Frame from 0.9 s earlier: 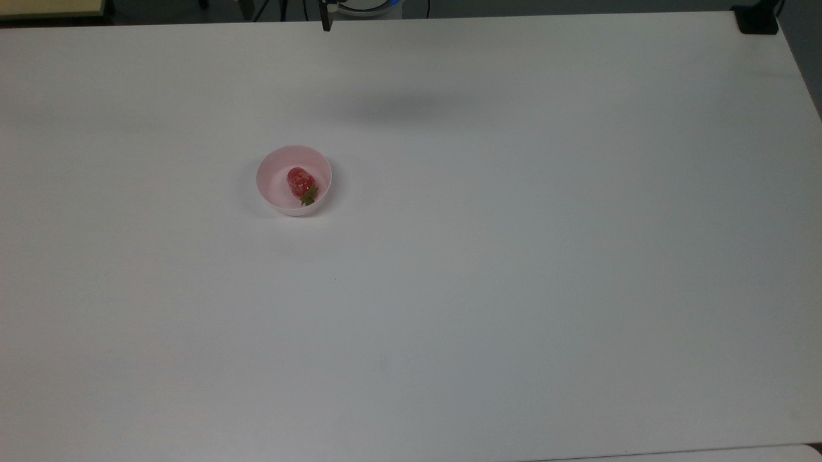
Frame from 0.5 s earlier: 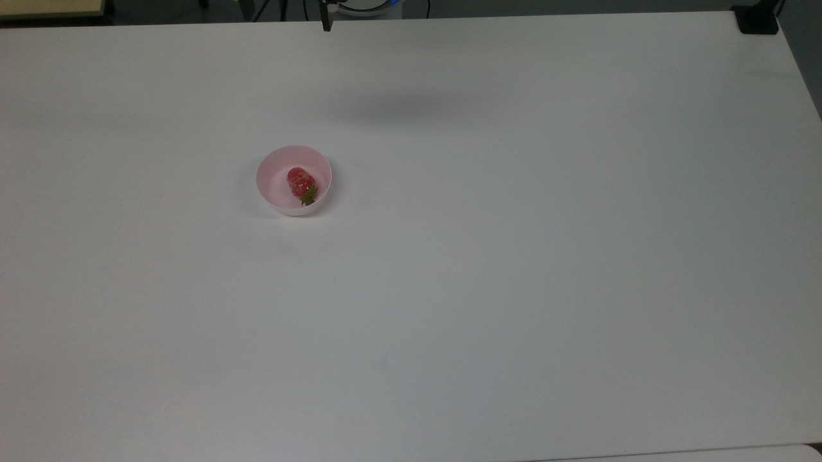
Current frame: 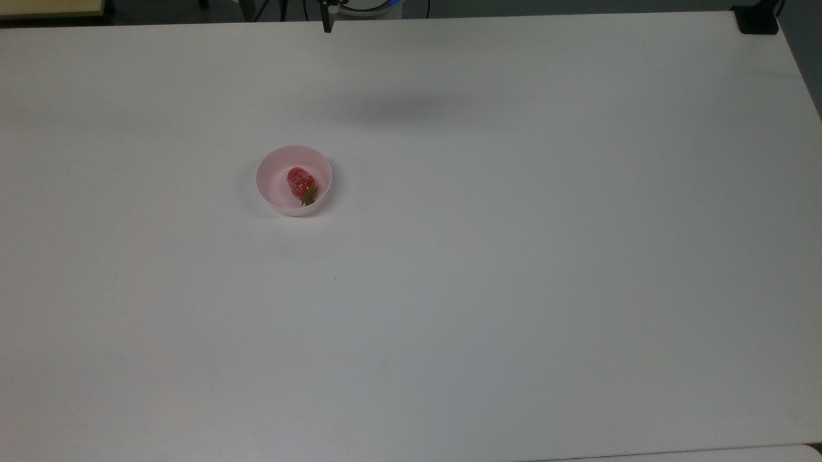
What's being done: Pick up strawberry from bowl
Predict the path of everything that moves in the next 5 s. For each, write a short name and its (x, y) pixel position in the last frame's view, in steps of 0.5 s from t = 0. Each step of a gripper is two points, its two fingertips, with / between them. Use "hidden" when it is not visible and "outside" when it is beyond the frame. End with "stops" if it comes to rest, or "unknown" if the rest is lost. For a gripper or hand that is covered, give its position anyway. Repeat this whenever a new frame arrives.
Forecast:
red toy strawberry: (302, 186) (302, 186) (302, 186) (302, 186) (302, 186) (304, 187) (313, 191) (317, 195) (309, 193) stops
black two-finger gripper: (249, 22)/(327, 31) (249, 22)/(328, 31) (249, 29)/(329, 36) (223, 81)/(299, 82) (246, 169)/(312, 167) (263, 189)/(317, 181) (284, 195)/(330, 188) (295, 200)/(336, 193) (292, 197)/(330, 192) (294, 191)/(326, 188) (294, 188)/(321, 185)

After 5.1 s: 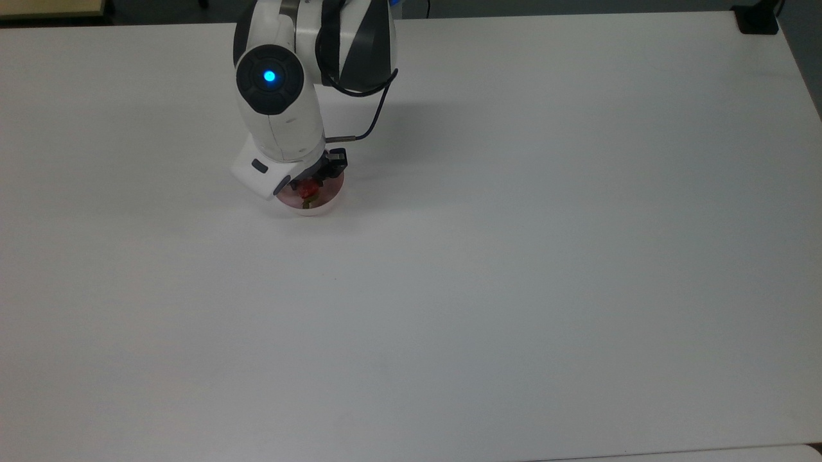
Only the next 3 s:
red toy strawberry: (308, 191) (303, 185) (254, 162) (149, 140) (120, 163) (131, 173) (136, 177)
black two-finger gripper: (294, 187)/(320, 185) (289, 182)/(316, 179) (241, 159)/(269, 158) (136, 138)/(164, 138) (107, 160)/(136, 160) (93, 160)/(142, 162) (74, 154)/(140, 163)

